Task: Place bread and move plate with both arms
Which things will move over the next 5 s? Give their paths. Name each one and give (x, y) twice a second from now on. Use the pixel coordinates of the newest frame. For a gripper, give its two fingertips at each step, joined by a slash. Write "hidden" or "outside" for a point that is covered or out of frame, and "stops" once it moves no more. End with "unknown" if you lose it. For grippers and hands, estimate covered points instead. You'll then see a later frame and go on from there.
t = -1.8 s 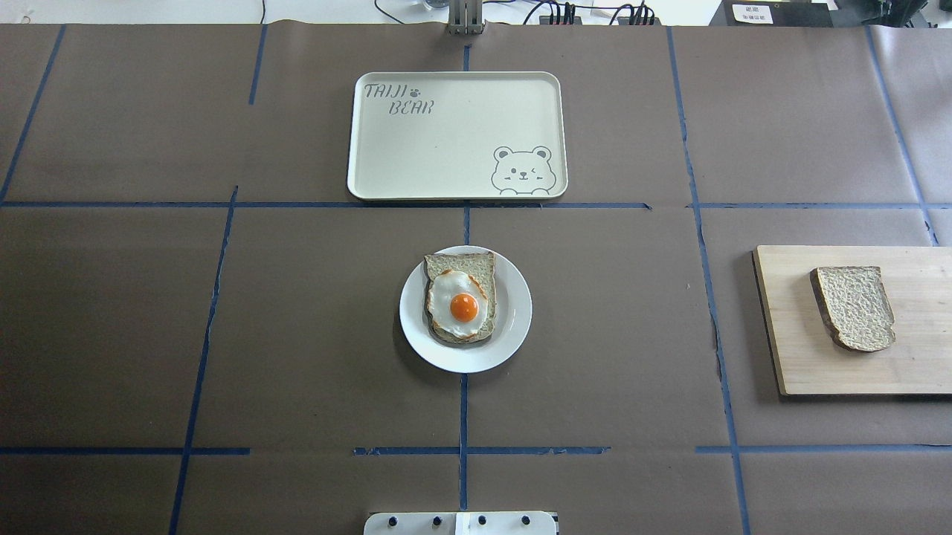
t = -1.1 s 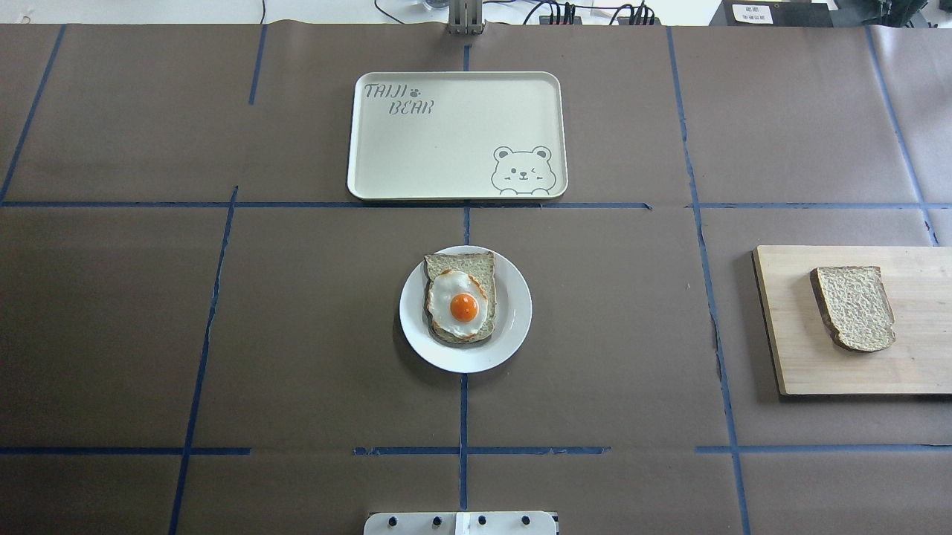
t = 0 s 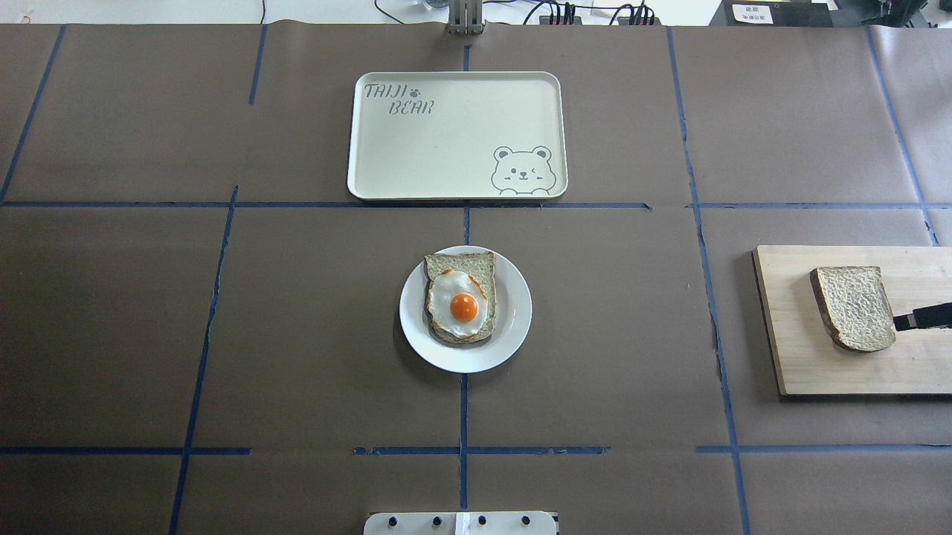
loose bread slice: (854, 308) (854, 308) (854, 308) (854, 308) (851, 308) (847, 309) (836, 312) (817, 297) (754, 269) (640, 231) (529, 211)
robot's right gripper: (897, 323)/(936, 320) (875, 318)/(914, 318) (866, 319)/(904, 319) (864, 323)/(900, 322) (865, 324)/(891, 324) (874, 325)/(876, 325) (870, 326)/(873, 326) (859, 312)/(861, 312) (818, 266)/(819, 266) (699, 209)/(700, 209) (554, 219)/(555, 219)

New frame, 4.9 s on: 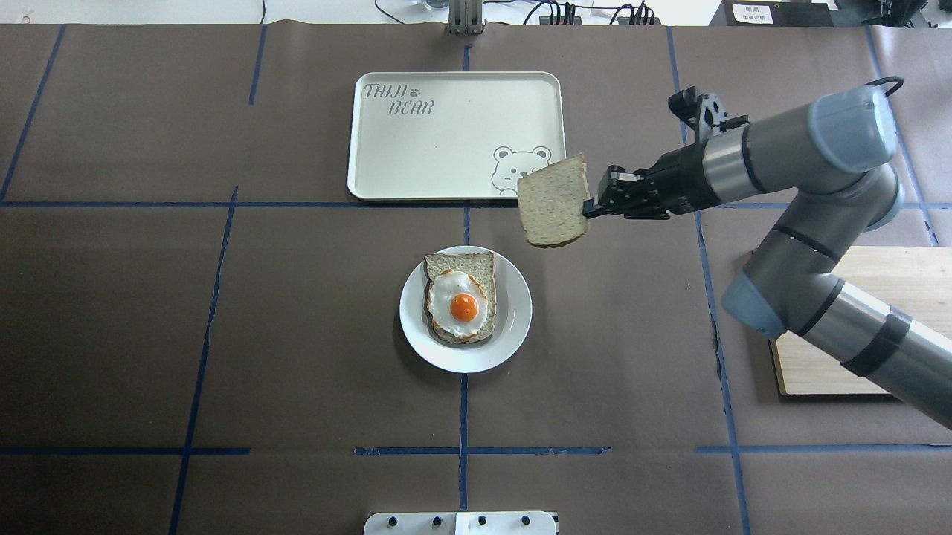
loose bread slice: (553, 202) (471, 245) (447, 276) (455, 295) (459, 296) stops
robot's left gripper: outside outside outside outside outside outside outside outside outside outside (5, 218)/(38, 219)
robot's right gripper: (583, 211)/(584, 212) (491, 260)/(492, 260) (469, 296)/(471, 296) (484, 311)/(485, 312) (494, 314)/(495, 314) (491, 298)/(519, 306) (552, 240)/(603, 250) (689, 193)/(747, 188) (884, 208)/(939, 189) outside outside

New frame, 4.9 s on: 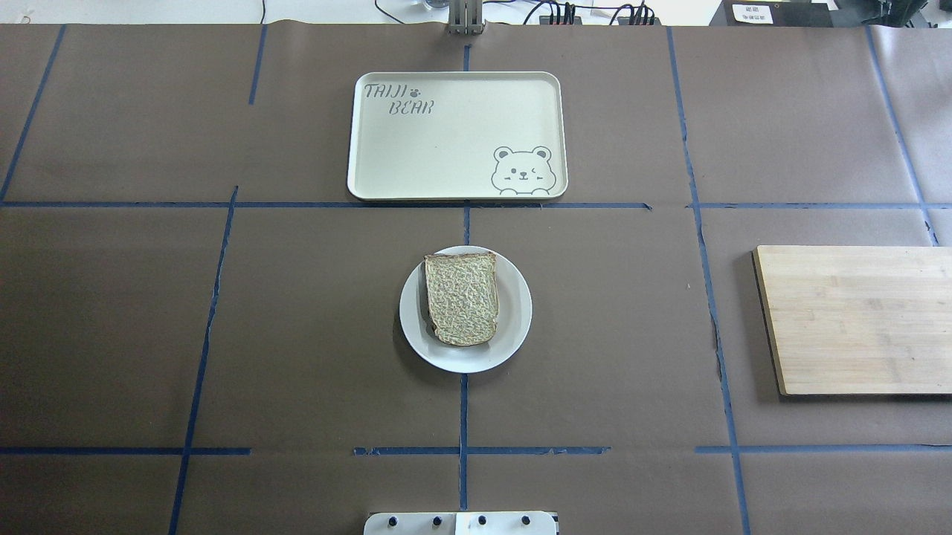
loose bread slice: (463, 297) (463, 297) (463, 297) (463, 297) (463, 297) (463, 297) (466, 297) (472, 296) (478, 295) (483, 264) (476, 170)
white plate with egg toast: (466, 309) (466, 309) (466, 309) (466, 309) (466, 309) (466, 309) (469, 308) (473, 307) (477, 305) (480, 276) (473, 185)
robot's left gripper: outside/(15, 213) (87, 234)/(122, 233) (197, 253)/(237, 247) (285, 277)/(320, 264) (367, 309)/(398, 290) (397, 322)/(429, 305) (408, 323)/(430, 312) (419, 319)/(424, 317) (427, 314)/(429, 313) (428, 277)/(429, 276) (422, 195)/(423, 193)

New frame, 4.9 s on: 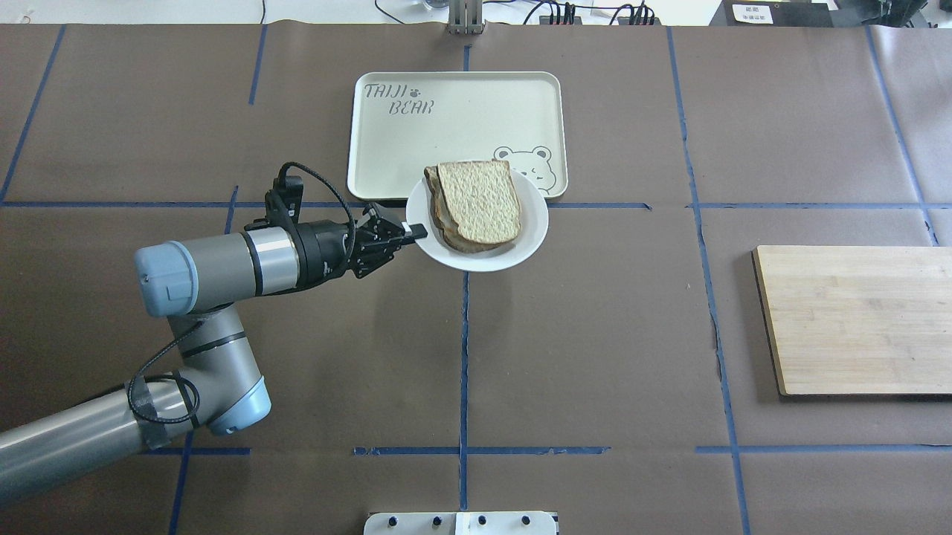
loose bread slice: (480, 202) (460, 81) (440, 45) (471, 64) (487, 96) (484, 107) (480, 115) stops
white plate with egg toast: (478, 217) (459, 98) (439, 60) (469, 78) (482, 110) (478, 117) (468, 125) stops
robot's left gripper: (423, 217)/(423, 215) (418, 116)/(418, 114) (404, 84)/(404, 81) (433, 103)/(434, 100) (446, 135)/(446, 133) (438, 140)/(439, 136) (398, 148)/(412, 121) (292, 147)/(334, 123) (151, 122)/(211, 131) outside outside

